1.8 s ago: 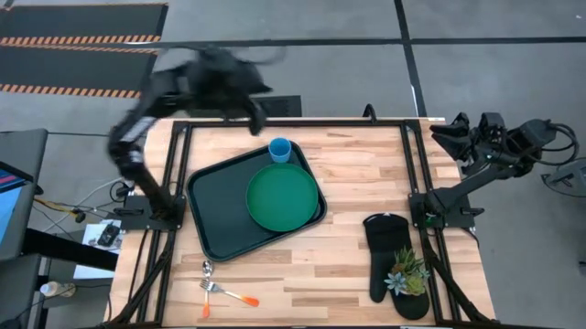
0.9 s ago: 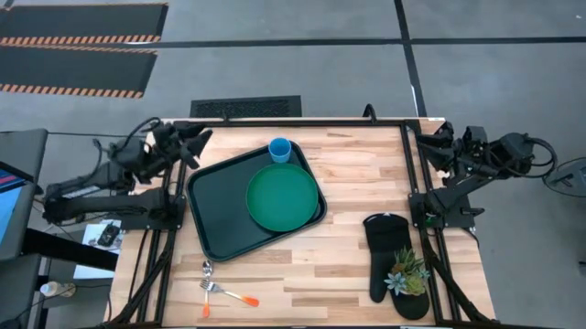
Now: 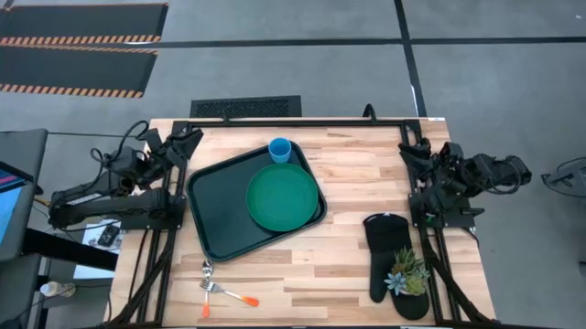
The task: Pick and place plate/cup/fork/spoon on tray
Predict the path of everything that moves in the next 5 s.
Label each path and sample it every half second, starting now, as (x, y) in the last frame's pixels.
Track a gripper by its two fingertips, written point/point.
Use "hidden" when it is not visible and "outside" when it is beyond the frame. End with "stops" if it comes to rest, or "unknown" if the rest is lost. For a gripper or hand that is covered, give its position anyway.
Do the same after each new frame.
robot's left gripper: (200, 130)/(201, 132) (209, 136)/(211, 140) (213, 136)/(214, 143) (208, 138)/(209, 144) (209, 138)/(210, 145) (211, 139)/(212, 145) (212, 140)/(212, 146) (210, 138)/(211, 143) (213, 138)/(214, 142) (215, 138)/(217, 145) (215, 140)/(217, 147)
robot's right gripper: (402, 152)/(399, 144) (380, 170)/(377, 164) (373, 174)/(367, 166) (389, 159)/(384, 152) (363, 166)/(359, 160) (365, 164)/(360, 157) (370, 158)/(365, 151) (378, 150)/(373, 142) (377, 145)/(373, 137) (365, 150)/(361, 143) (343, 152)/(338, 144)

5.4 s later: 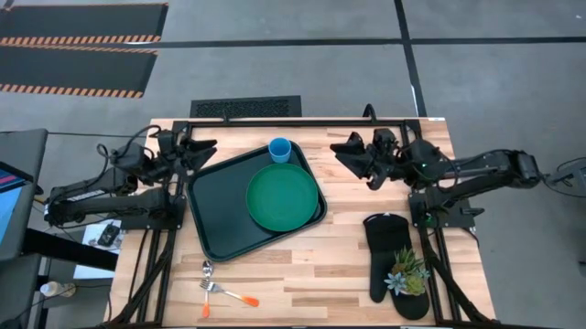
robot's left gripper: (215, 141)/(214, 148) (218, 150)/(214, 158) (213, 154)/(201, 160) (208, 172)/(190, 178) (177, 138)/(163, 152) (123, 98)/(116, 114) (75, 68)/(86, 74) (146, 136)/(148, 145) (216, 184)/(222, 189) (225, 230)/(231, 236) (221, 266)/(224, 276)
robot's right gripper: (338, 155)/(332, 146) (329, 174)/(321, 164) (357, 193)/(345, 181) (358, 194)/(347, 182) (355, 184)/(345, 172) (349, 161)/(343, 149) (350, 138)/(348, 129) (345, 137)/(345, 128) (348, 142)/(350, 134) (370, 143)/(371, 135) (369, 146)/(370, 138)

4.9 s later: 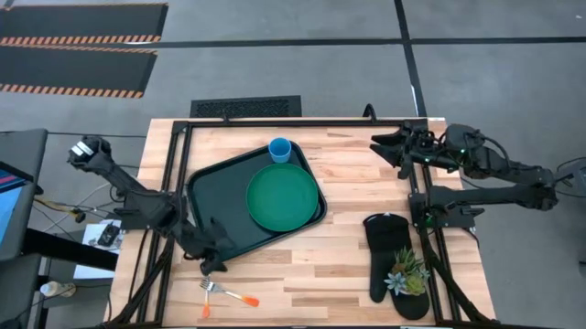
fork with orange handle: (229, 292) (229, 292) (229, 292) (229, 292) (229, 292) (232, 290) (233, 288) (233, 288) (234, 287) (240, 285) (243, 200)
robot's left gripper: (223, 261)/(226, 270) (216, 279)/(217, 292) (225, 278)/(226, 292) (229, 283)/(229, 298) (226, 281)/(224, 291) (226, 283)/(225, 288) (234, 280)/(233, 293) (226, 281)/(225, 292) (225, 293)/(225, 293) (230, 290)/(230, 291) (247, 211)/(247, 211)
robot's right gripper: (369, 146)/(371, 138) (369, 147)/(370, 139) (369, 148)/(370, 140) (368, 150)/(370, 142) (368, 150)/(370, 142) (368, 150)/(370, 142) (368, 150)/(370, 142) (368, 150)/(370, 142) (368, 150)/(370, 142) (368, 155)/(368, 147) (346, 169)/(344, 161)

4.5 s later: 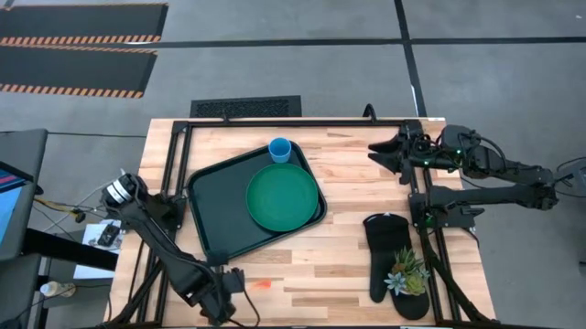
fork with orange handle: (240, 285) (243, 200) (255, 145) (270, 136) (272, 127) (271, 124) (270, 123) (271, 127) (273, 134) (263, 124) (255, 174)
robot's left gripper: (230, 290)/(230, 291) (247, 211)/(247, 211) (253, 152)/(253, 152) (263, 123)/(263, 123) (272, 115)/(272, 116) (273, 122)/(273, 123) (272, 123)/(272, 124) (273, 128)/(273, 130) (277, 134)/(278, 152) (233, 142)/(235, 156) (203, 132)/(208, 142)
robot's right gripper: (368, 155)/(368, 147) (346, 169)/(344, 161) (329, 156)/(321, 154) (312, 147)/(299, 148) (296, 135)/(280, 136) (293, 130)/(278, 131) (286, 133)/(281, 133) (282, 135)/(282, 135) (297, 120)/(297, 120) (297, 110)/(297, 110) (281, 150)/(281, 150)

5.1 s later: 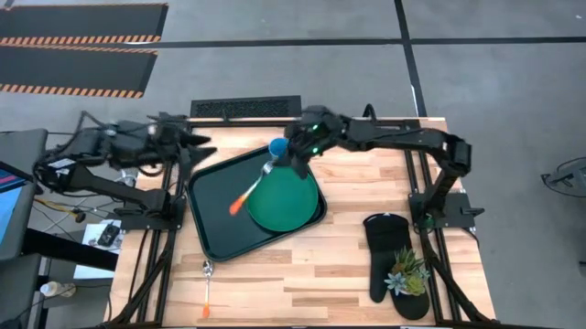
fork with orange handle: (253, 187) (237, 204) (238, 207) (239, 200) (230, 194) (227, 195) (230, 205) (234, 212) stops
robot's left gripper: (210, 139)/(215, 148) (242, 172)/(244, 179) (251, 178)/(253, 185) (256, 180)/(256, 180) (238, 169)/(238, 169) (228, 175)/(228, 175) (230, 188)/(230, 188) (235, 196)/(235, 196) (235, 197)/(235, 197) stops
robot's right gripper: (273, 163)/(273, 163) (257, 177)/(257, 177) (258, 179)/(258, 179) (261, 180)/(261, 178) (294, 137)/(295, 126) (316, 137)/(317, 126) (321, 141)/(321, 131) (325, 154)/(324, 144) (334, 164)/(331, 155) (349, 167)/(346, 157) (351, 171)/(347, 160)

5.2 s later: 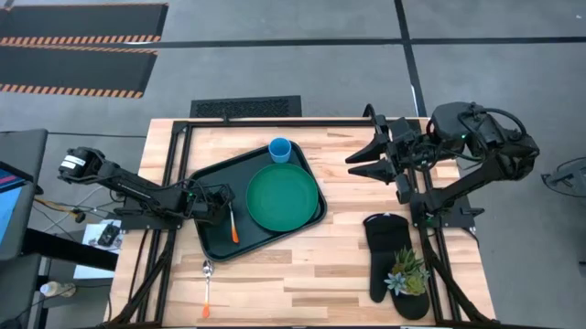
robot's left gripper: (231, 200)/(231, 200) (230, 203)/(231, 202) (229, 205)/(233, 202) (231, 204)/(235, 200) (235, 200)/(239, 196) (236, 193)/(239, 190) (235, 184)/(234, 184) (222, 251)/(221, 252) (199, 291)/(202, 292) (192, 285)/(197, 287) (199, 277)/(205, 281)
robot's right gripper: (351, 171)/(347, 160) (351, 171)/(347, 160) (351, 174)/(348, 163) (351, 175)/(348, 164) (351, 175)/(348, 164) (349, 169)/(348, 159) (337, 182)/(337, 172) (338, 205)/(338, 196) (332, 250)/(334, 241) (350, 286)/(351, 276) (355, 284)/(356, 274)

